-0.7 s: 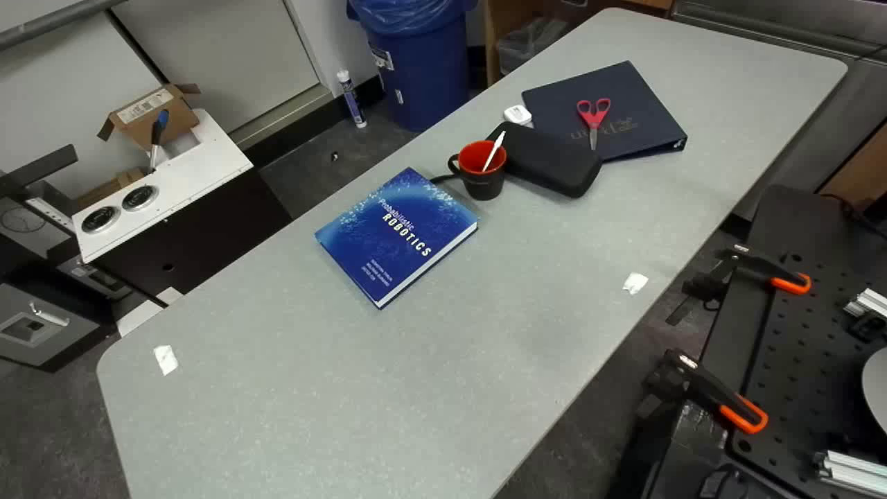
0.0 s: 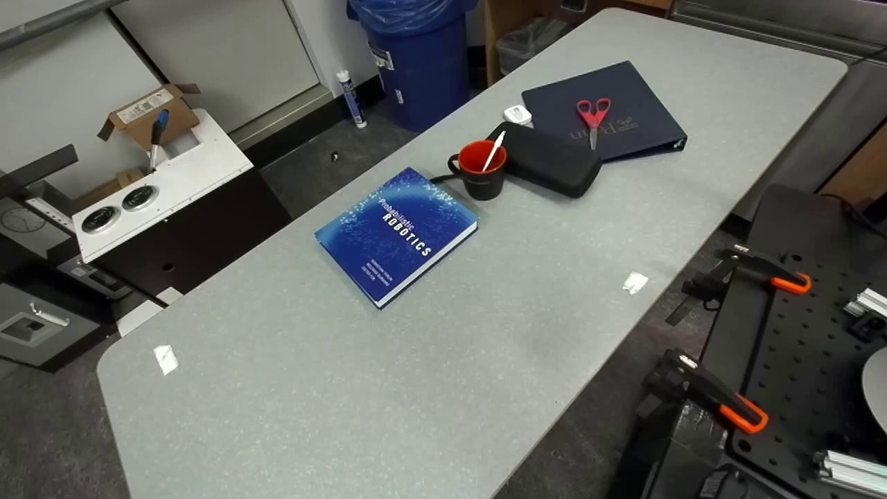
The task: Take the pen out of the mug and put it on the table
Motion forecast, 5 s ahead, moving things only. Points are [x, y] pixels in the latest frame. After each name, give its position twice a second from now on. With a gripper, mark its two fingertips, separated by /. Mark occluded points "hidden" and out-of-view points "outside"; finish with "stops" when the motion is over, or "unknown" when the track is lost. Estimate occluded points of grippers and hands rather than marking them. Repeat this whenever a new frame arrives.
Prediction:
silver-white pen: [489, 159] [489, 159] [489, 159] [489, 159] [489, 159] [489, 159] [489, 159] [499, 150] [510, 138] [526, 131] [565, 192]
black robot gripper: outside outside [549, 89]/[592, 72] [522, 114]/[565, 99] [498, 129]/[540, 119] [491, 134]/[528, 129] [487, 138]/[518, 136] [497, 125]/[521, 123] [510, 109]/[525, 106] [527, 97]/[535, 93] [557, 161]/[565, 156]

